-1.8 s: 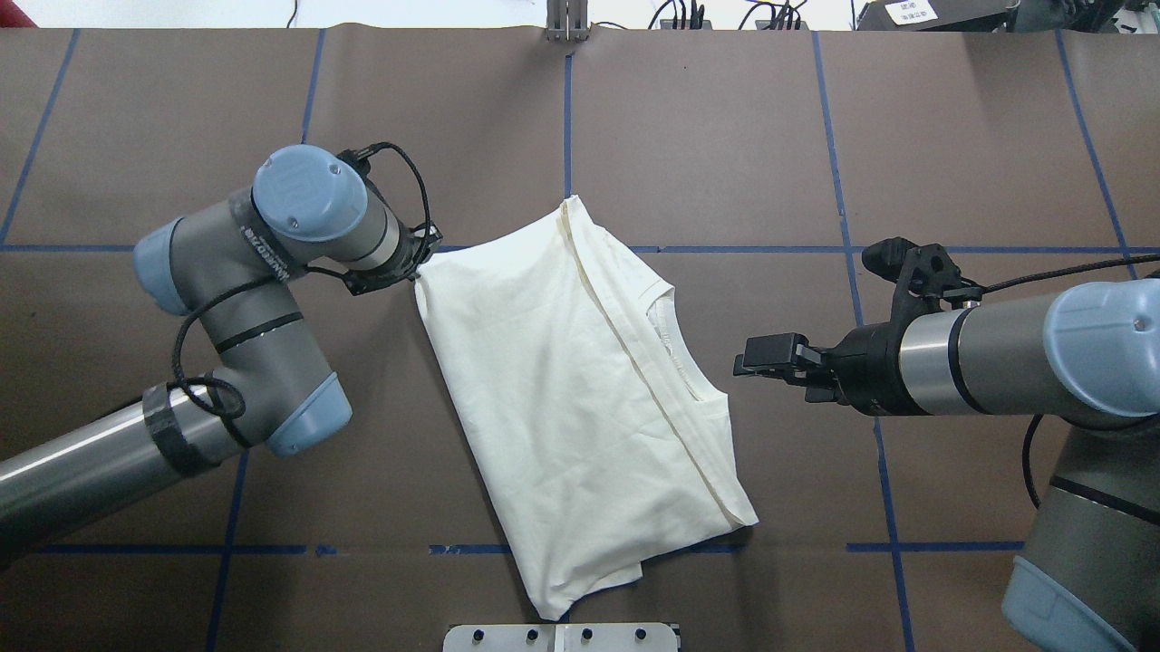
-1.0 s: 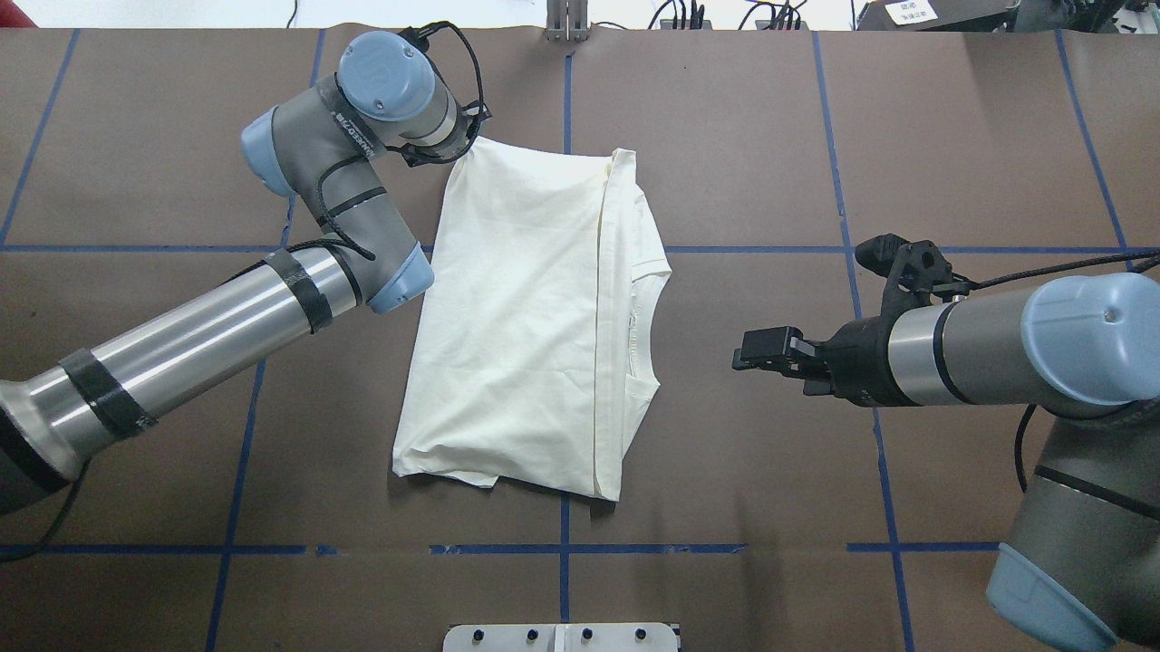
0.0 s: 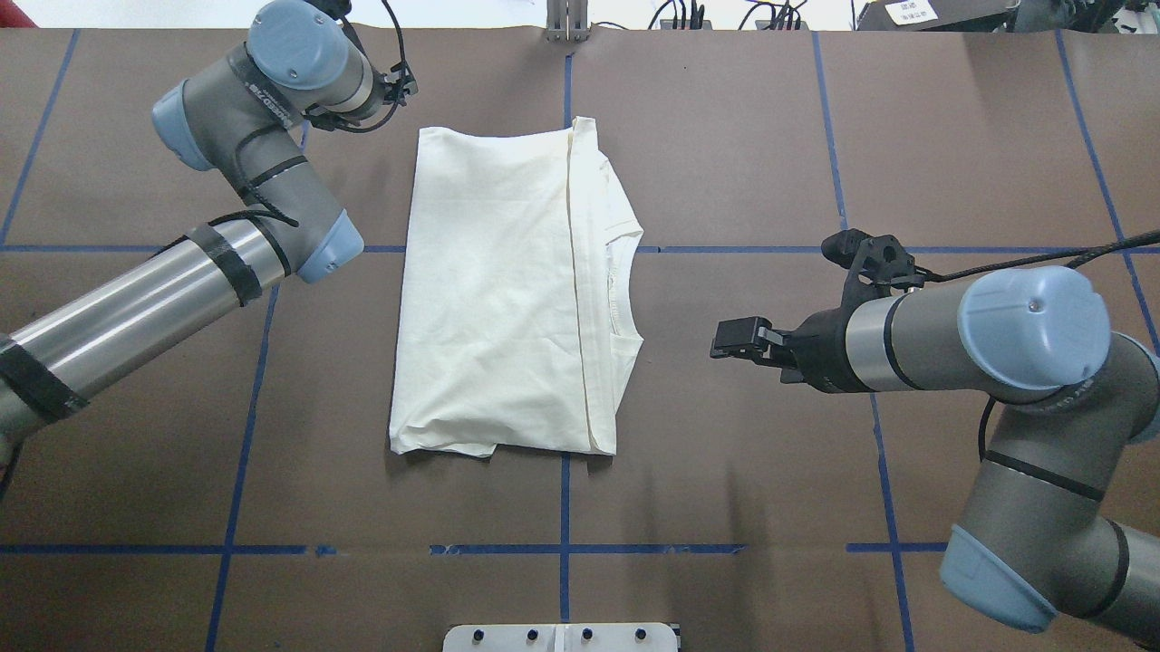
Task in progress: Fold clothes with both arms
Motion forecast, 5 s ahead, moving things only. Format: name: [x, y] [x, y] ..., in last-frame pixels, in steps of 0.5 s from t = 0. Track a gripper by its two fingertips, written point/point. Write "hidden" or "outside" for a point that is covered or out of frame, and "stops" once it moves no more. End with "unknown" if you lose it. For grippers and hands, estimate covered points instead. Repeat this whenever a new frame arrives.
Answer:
robot's left gripper: [361, 121]/[399, 105] [319, 137]/[383, 115] [296, 188]/[370, 163] [273, 211]/[349, 186] [281, 225]/[356, 202] [287, 232]/[361, 209] [291, 235]/[366, 212] [297, 241]/[372, 219] [306, 255]/[381, 231] [373, 400]/[437, 363] [397, 488]/[453, 446]
robot's right gripper: [714, 349]/[778, 372] [652, 334]/[722, 349] [604, 380]/[677, 378] [568, 406]/[638, 400] [578, 410]/[646, 401] [589, 413]/[656, 404] [603, 407]/[669, 397] [656, 387]/[722, 375] [652, 341]/[721, 329] [613, 333]/[685, 324] [605, 328]/[676, 321]

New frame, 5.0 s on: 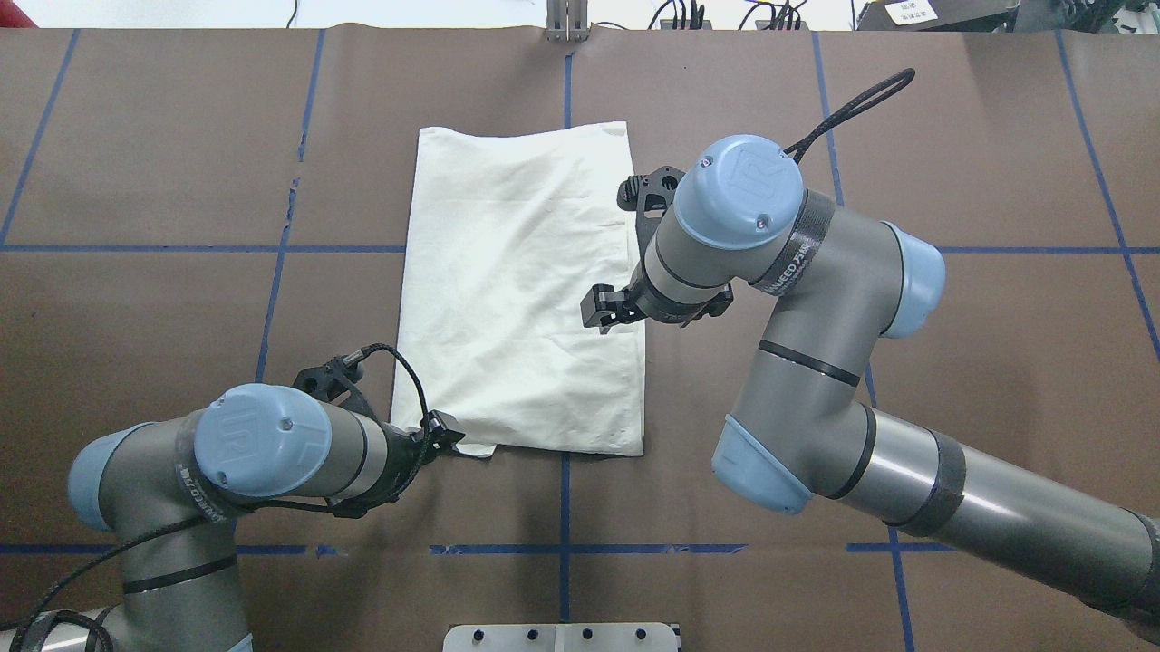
robot's left gripper: [396, 489]/[452, 448] [386, 473]/[435, 436] [379, 458]/[421, 426] [386, 457]/[421, 429] [401, 446]/[414, 436] [408, 437]/[410, 436] stops
robot's right gripper: [605, 328]/[676, 321] [607, 326]/[678, 320] [608, 324]/[680, 318] [612, 325]/[683, 319] [613, 325]/[684, 319] [617, 330]/[688, 326] [591, 380]/[661, 398] [569, 398]/[630, 434] [564, 415]/[621, 453] [571, 422]/[625, 458] [579, 429]/[614, 452]

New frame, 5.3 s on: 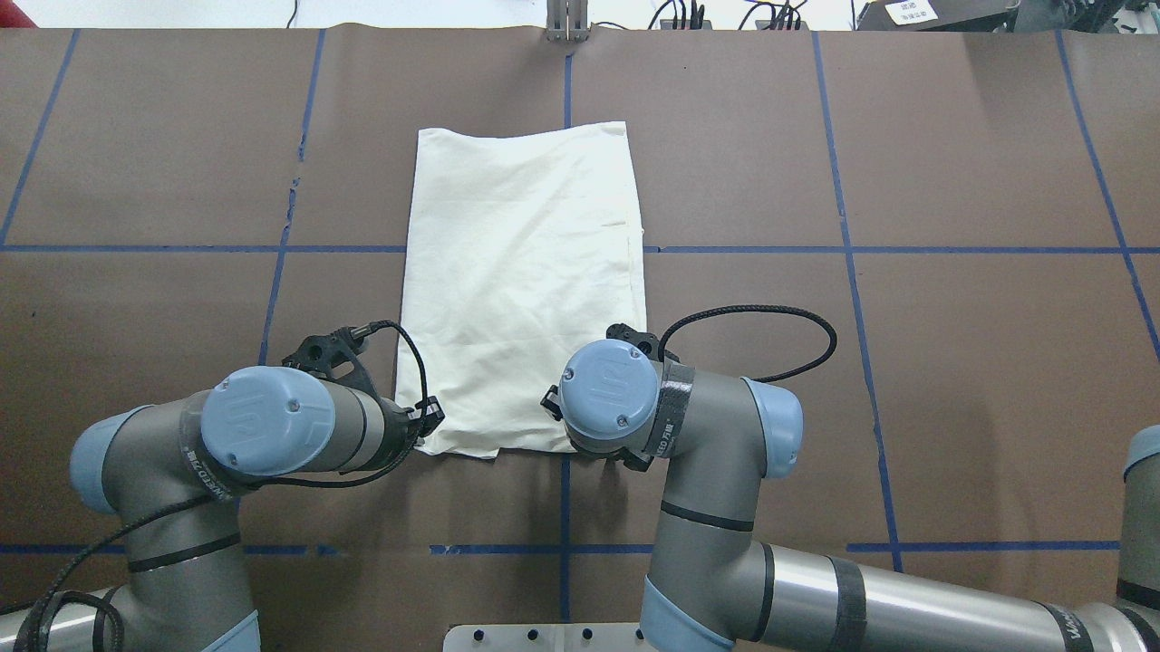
cream white T-shirt: [522, 293] [522, 293] [524, 298] [549, 353] [548, 368] [545, 355] [547, 323] [539, 303] [533, 283] [530, 275] [531, 273]
robot's left gripper: [416, 439]/[418, 438] [417, 440]/[419, 439] [421, 440]/[423, 439] [447, 497]/[450, 496] [471, 572]/[474, 571] [460, 459]/[462, 458] [455, 295]/[457, 293] [445, 236]/[447, 234] [430, 218]/[432, 216] [424, 214]/[428, 212] [387, 222]/[423, 203]
robot's right gripper: [579, 429]/[613, 450] [585, 428]/[597, 435] [590, 431]/[593, 432] [621, 489]/[625, 491] [625, 515]/[628, 516] [634, 391]/[637, 393] [598, 274]/[601, 276] [603, 219]/[606, 220] [598, 211]/[600, 213] [596, 206]/[604, 211] [596, 163]/[640, 190]

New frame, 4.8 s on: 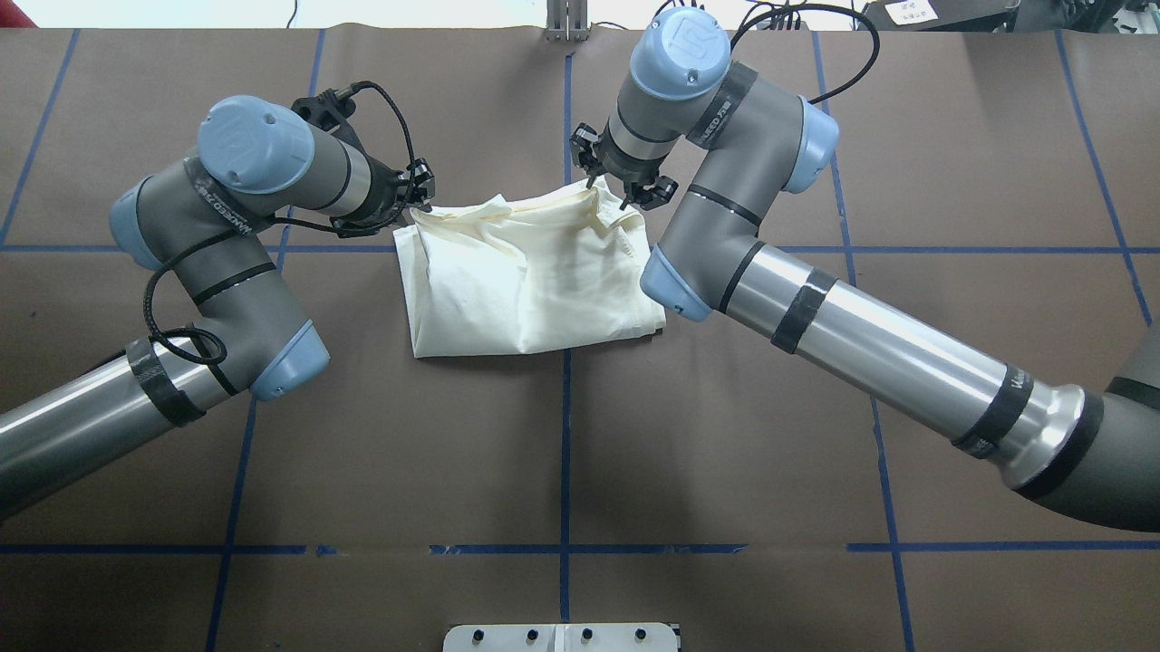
cream white T-shirt: [531, 273] [532, 272] [533, 270] [533, 270] [533, 270] [533, 270] [533, 273] [529, 295] [526, 303] stops
robot's left gripper: [410, 218]/[424, 210] [383, 225]/[439, 195] [423, 259]/[475, 225] [423, 268]/[472, 236] [433, 276]/[479, 245] [444, 296]/[491, 267] [449, 336]/[496, 308] [461, 403]/[510, 379] [457, 428]/[506, 406] [349, 396]/[397, 377] [143, 240]/[204, 236]
robot's right gripper: [594, 187]/[621, 204] [601, 140]/[659, 172] [621, 113]/[681, 142] [625, 111]/[685, 141] [628, 106]/[689, 137] [629, 105]/[690, 135] [630, 103]/[691, 134] [633, 104]/[694, 134] [647, 102]/[709, 131] [727, 104]/[791, 125] [907, 108]/[981, 105]

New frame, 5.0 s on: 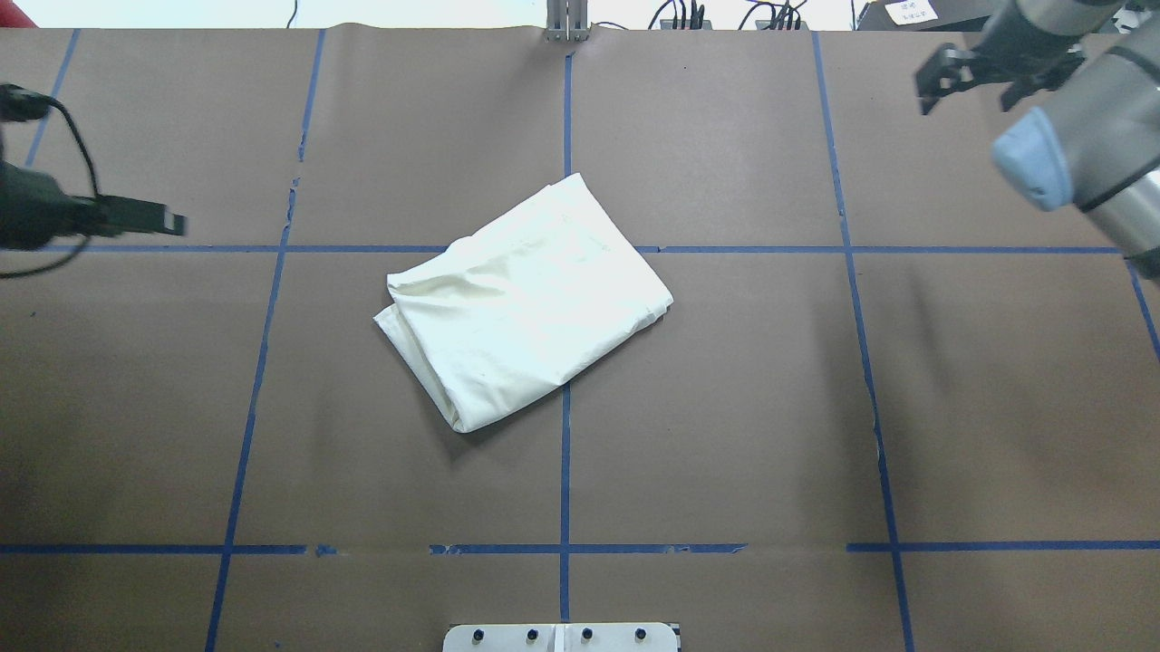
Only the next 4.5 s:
robot's left gripper: [118, 229]/[182, 228] outside outside outside outside outside outside outside stops
robot's right gripper: [928, 109]/[1002, 105] [1153, 158]/outside outside outside outside outside stops

